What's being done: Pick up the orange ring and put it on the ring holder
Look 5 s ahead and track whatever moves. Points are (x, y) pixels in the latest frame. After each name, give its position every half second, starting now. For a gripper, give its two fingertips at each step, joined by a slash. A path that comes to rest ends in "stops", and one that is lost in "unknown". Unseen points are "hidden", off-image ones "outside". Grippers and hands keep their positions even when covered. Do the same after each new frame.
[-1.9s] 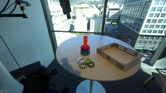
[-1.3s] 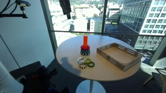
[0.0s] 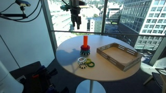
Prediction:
gripper: (78, 29)/(74, 27) (79, 30)/(75, 28) (80, 31)/(76, 29) (80, 34)/(76, 32) (83, 39)/(79, 37) (85, 42)/(80, 39) (84, 42)/(80, 39) (84, 43)/(80, 40) (84, 44)/(80, 42) (85, 45)/(81, 42) (86, 46)/(82, 43)

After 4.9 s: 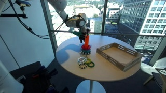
orange ring: hidden hidden hidden hidden hidden (87, 36) (87, 32) (87, 27) (88, 26) (89, 30) (88, 33)
gripper: (86, 46)/(82, 43) (86, 46)/(82, 43) (85, 46)/(81, 44) (84, 46)/(83, 45) (84, 42)/(84, 42) (85, 37)/(85, 37) (86, 30)/(85, 30) (86, 25)/(85, 25) (87, 24)/(86, 24) (88, 28)/(88, 28) (87, 32)/(86, 32)

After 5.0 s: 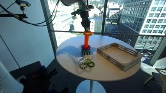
orange ring: (88, 33) (87, 35) (87, 35) (87, 34) (88, 34) (86, 38) (86, 45) stops
gripper: (87, 32)/(86, 32) (86, 33)/(85, 33) (86, 33)/(86, 33) (87, 33)/(87, 33) (86, 33)/(86, 33) (87, 34)/(84, 34) (88, 32)/(83, 33) (84, 32)/(79, 31) (79, 30)/(74, 28) (74, 27)/(69, 25) (69, 20)/(65, 19)

